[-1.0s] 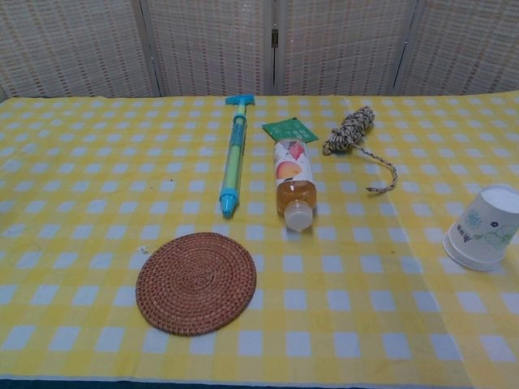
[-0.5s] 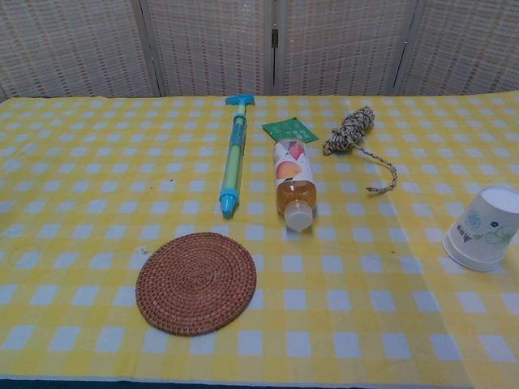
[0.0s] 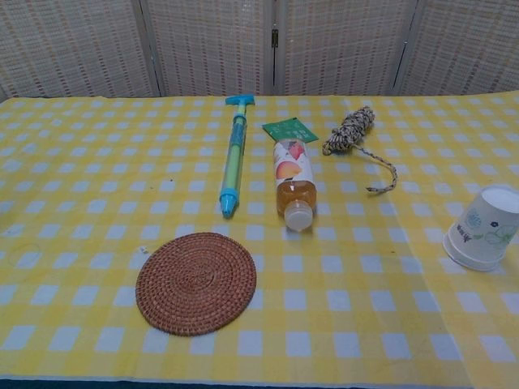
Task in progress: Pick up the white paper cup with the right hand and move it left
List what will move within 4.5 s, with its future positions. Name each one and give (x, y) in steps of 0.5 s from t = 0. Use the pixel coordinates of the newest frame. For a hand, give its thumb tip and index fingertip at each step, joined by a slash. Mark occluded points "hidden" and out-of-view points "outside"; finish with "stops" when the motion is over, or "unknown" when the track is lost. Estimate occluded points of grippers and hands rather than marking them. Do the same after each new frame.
white paper cup with blue and green flowers: (484, 228) (484, 228) (484, 228) (484, 224) (488, 176) (466, 164) (431, 199) (418, 227) (421, 232) (423, 233)
five-fingered robot hand: outside (517, 210)/(474, 169) (516, 220)/(474, 182) (512, 214)/(475, 186) (517, 164)/(484, 137) (499, 149)/(462, 123) (458, 190)/(419, 163) (439, 218)/(404, 193) (445, 221)/(407, 189) (461, 207)/(411, 149)

